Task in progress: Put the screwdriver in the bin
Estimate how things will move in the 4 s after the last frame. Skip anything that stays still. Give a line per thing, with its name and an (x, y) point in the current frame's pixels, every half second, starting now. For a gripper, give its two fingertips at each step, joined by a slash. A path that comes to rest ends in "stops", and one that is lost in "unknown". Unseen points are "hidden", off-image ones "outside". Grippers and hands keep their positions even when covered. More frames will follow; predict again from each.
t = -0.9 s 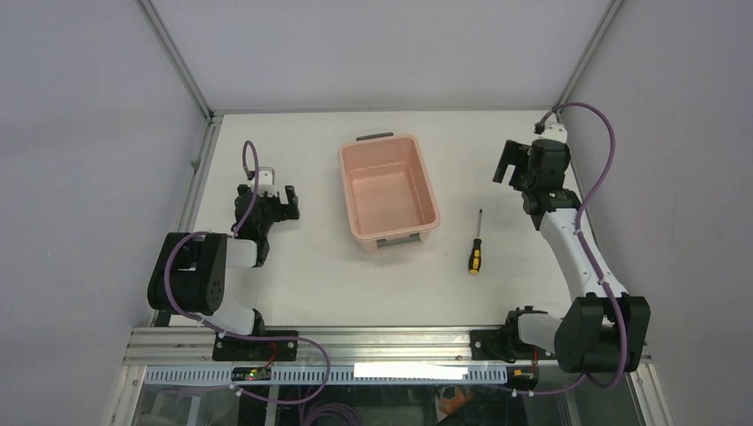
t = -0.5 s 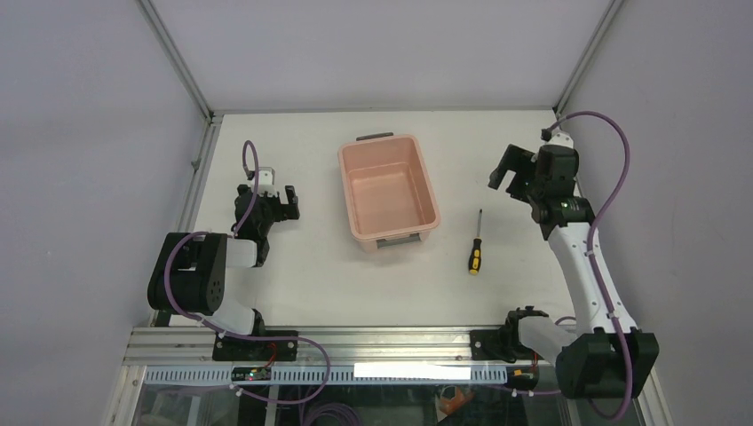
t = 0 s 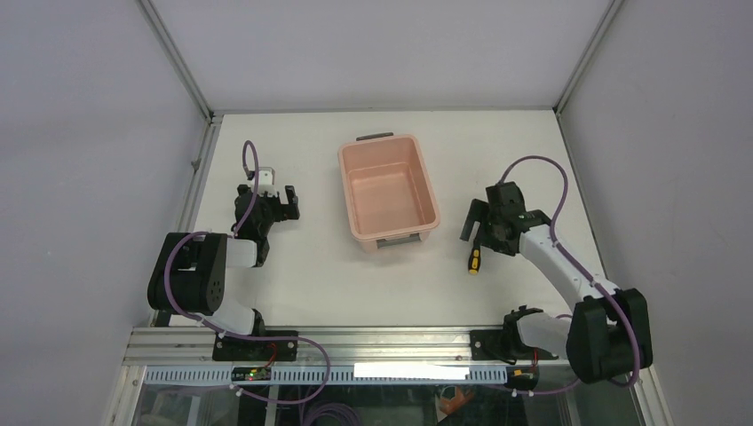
black and yellow screwdriver: (476, 244) (476, 244) (479, 193) (412, 177) (380, 195) (385, 206) stops
robot's right gripper: (464, 237)/(493, 247) (472, 254)/(477, 256) (482, 217)/(487, 218) (397, 189)/(403, 187) (380, 206)/(386, 204) (388, 221)/(395, 218) (378, 191)/(411, 181) (495, 155)/(532, 164) (518, 160)/(552, 174)

